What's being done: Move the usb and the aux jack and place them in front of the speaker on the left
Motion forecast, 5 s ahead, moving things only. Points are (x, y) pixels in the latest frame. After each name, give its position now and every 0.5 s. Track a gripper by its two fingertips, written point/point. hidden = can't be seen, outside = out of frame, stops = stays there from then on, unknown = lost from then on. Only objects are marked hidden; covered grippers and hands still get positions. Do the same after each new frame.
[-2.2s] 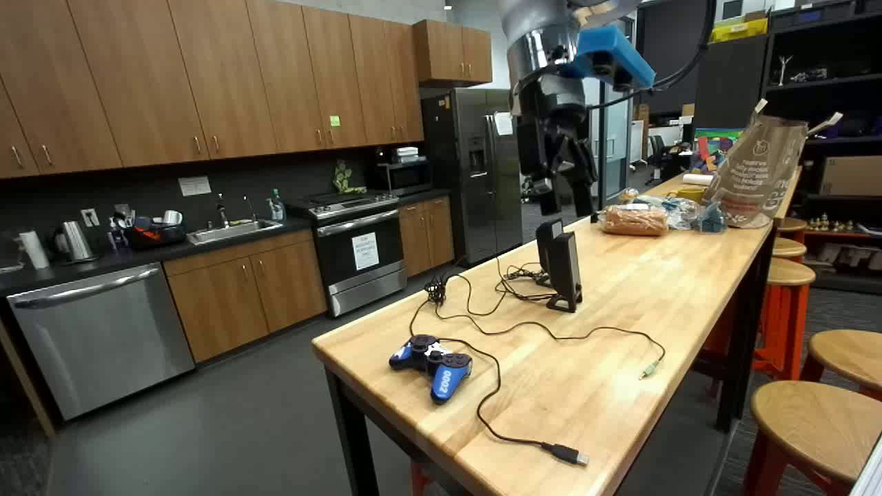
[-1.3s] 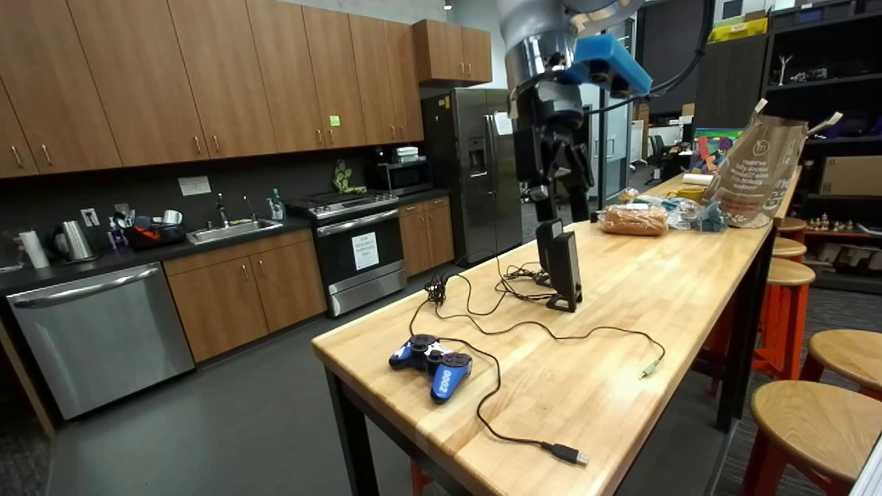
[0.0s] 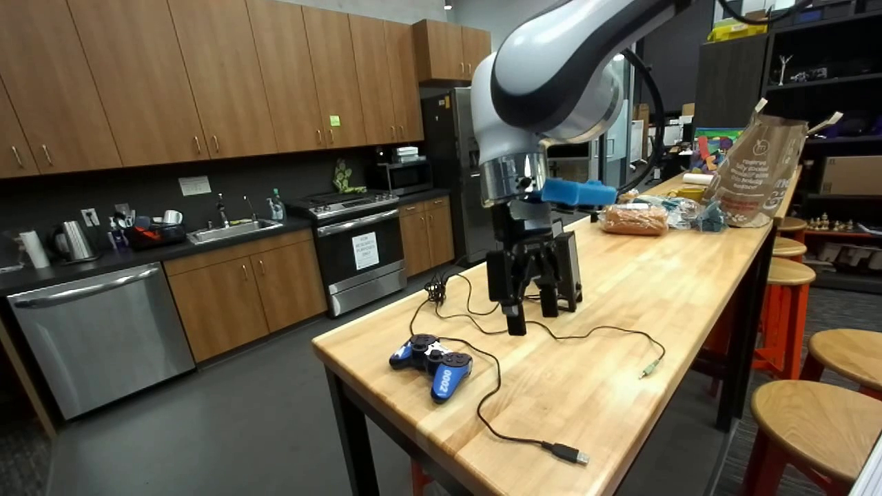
black USB plug: (566, 453) (566, 453) (566, 453) (566, 453) (566, 453) (566, 453) (567, 451) (565, 426) (568, 371) (574, 324) (567, 309)
gripper: (550, 320)/(520, 336) (542, 355)/(514, 378) (540, 380)/(514, 409) (549, 407)/(522, 442) (566, 417)/(542, 457) (576, 431)/(557, 473) (577, 444)/(571, 460) (572, 435)/(567, 444) (574, 369)/(568, 375) (583, 324)/(575, 328) (573, 308)/(564, 312)

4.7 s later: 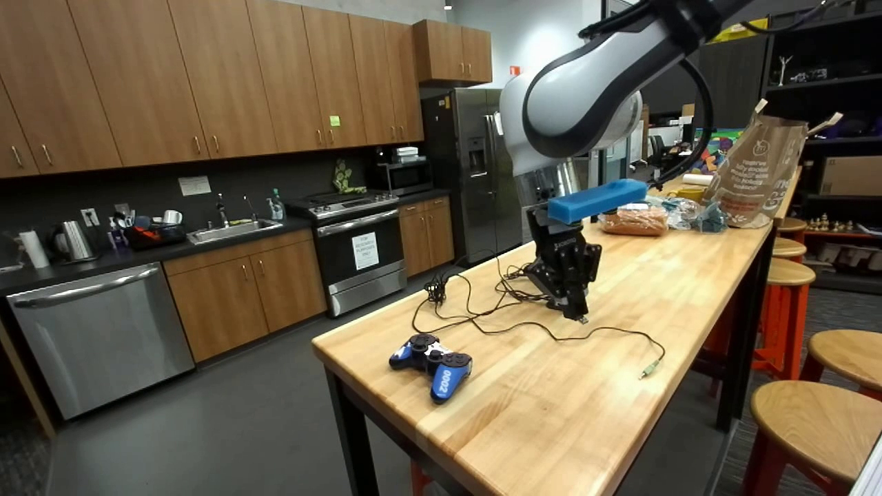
black USB plug: (575, 313) (563, 308) (551, 306) (550, 293) (554, 280) (581, 313) (608, 347) stops
gripper: (581, 316)/(573, 320) (569, 308)/(560, 311) (558, 310)/(548, 313) (553, 294)/(546, 297) (557, 284)/(551, 287) (555, 276)/(550, 279) (555, 269)/(541, 277) (555, 269)/(530, 282) (564, 292)/(538, 305) (590, 307)/(570, 322) (618, 314)/(605, 331)

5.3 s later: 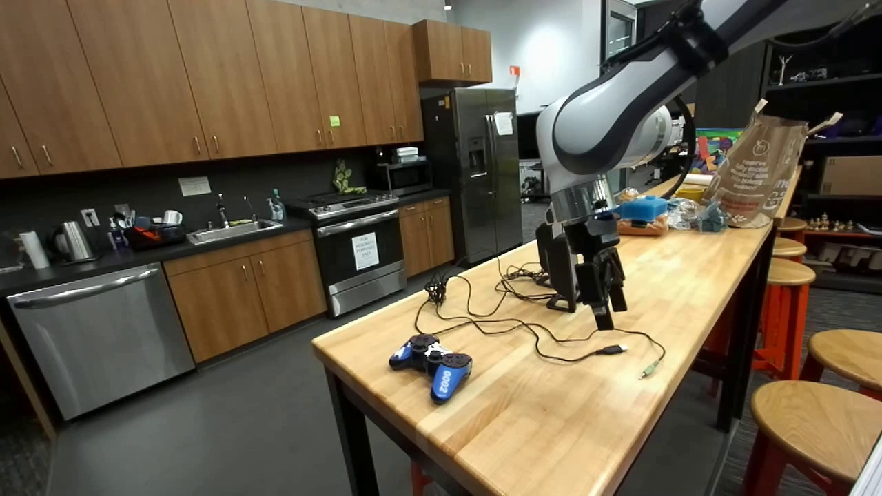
gripper: (620, 314)/(607, 331) (620, 314)/(608, 331) (630, 324)/(618, 344) (633, 327)/(630, 348) (629, 324)/(644, 342) (619, 322)/(647, 338) (617, 322)/(647, 339) (617, 322)/(647, 339) (612, 323)/(642, 341) (613, 336)/(643, 355) (611, 342)/(642, 361)

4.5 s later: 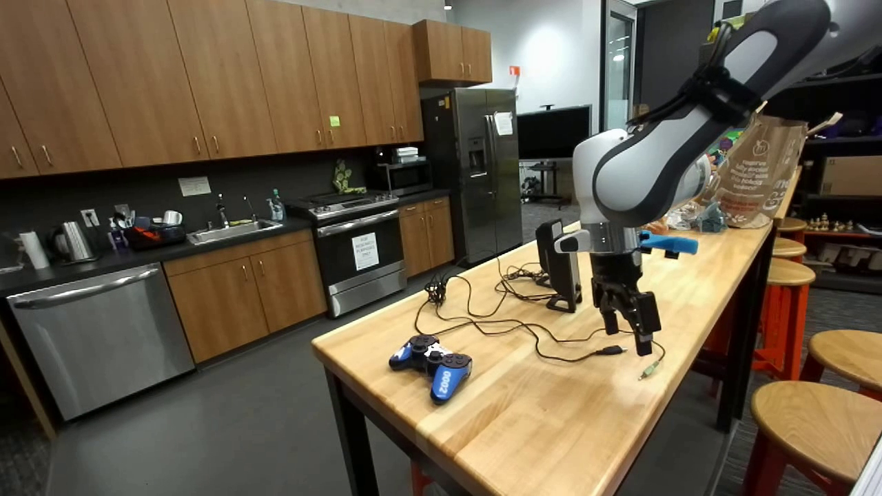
black USB plug: (611, 350) (611, 350) (611, 350) (611, 351) (612, 353) (605, 339) (591, 313) (594, 289) (598, 291) (600, 307) (601, 310)
gripper: (613, 335)/(643, 354) (611, 341)/(642, 361) (611, 348)/(642, 367) (609, 348)/(633, 364) (612, 353)/(619, 357) (606, 349)/(612, 353) (587, 317)/(592, 321) (591, 287)/(596, 291) (607, 272)/(611, 276) (609, 267)/(618, 276) (610, 279)/(629, 295)

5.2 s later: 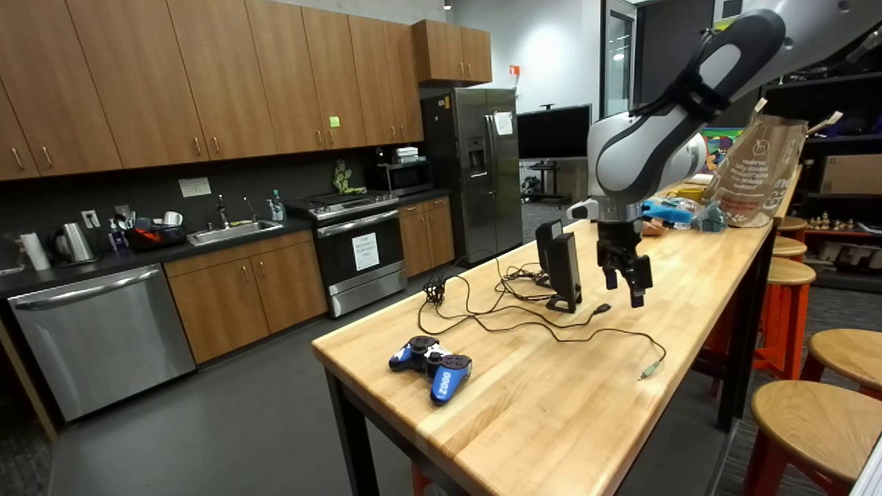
light green aux jack: (649, 369) (649, 369) (649, 369) (649, 369) (649, 369) (649, 369) (649, 369) (663, 376) (669, 386) (673, 396) (677, 404)
gripper: (613, 290)/(636, 306) (619, 310)/(659, 323) (635, 331)/(687, 342) (644, 346)/(699, 355) (648, 351)/(700, 358) (650, 352)/(708, 359) (655, 358)/(714, 364) (669, 368)/(706, 372) (678, 364)/(679, 364) (671, 352)/(679, 353) (664, 352)/(702, 358)

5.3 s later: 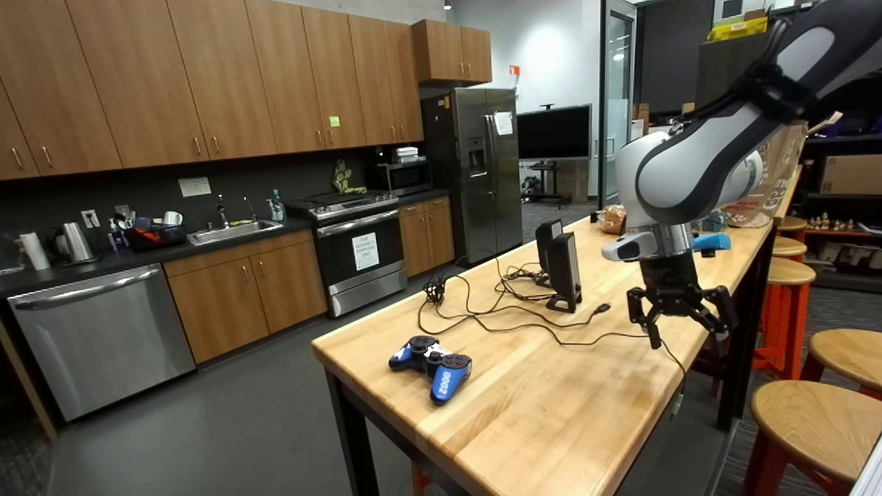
gripper: (659, 350)/(716, 356) (667, 352)/(727, 355) (676, 357)/(737, 356) (668, 354)/(729, 354) (661, 348)/(721, 344) (649, 348)/(707, 341) (648, 348)/(706, 342) (643, 349)/(701, 346) (632, 339)/(683, 347) (631, 337)/(678, 350) (628, 336)/(673, 353)

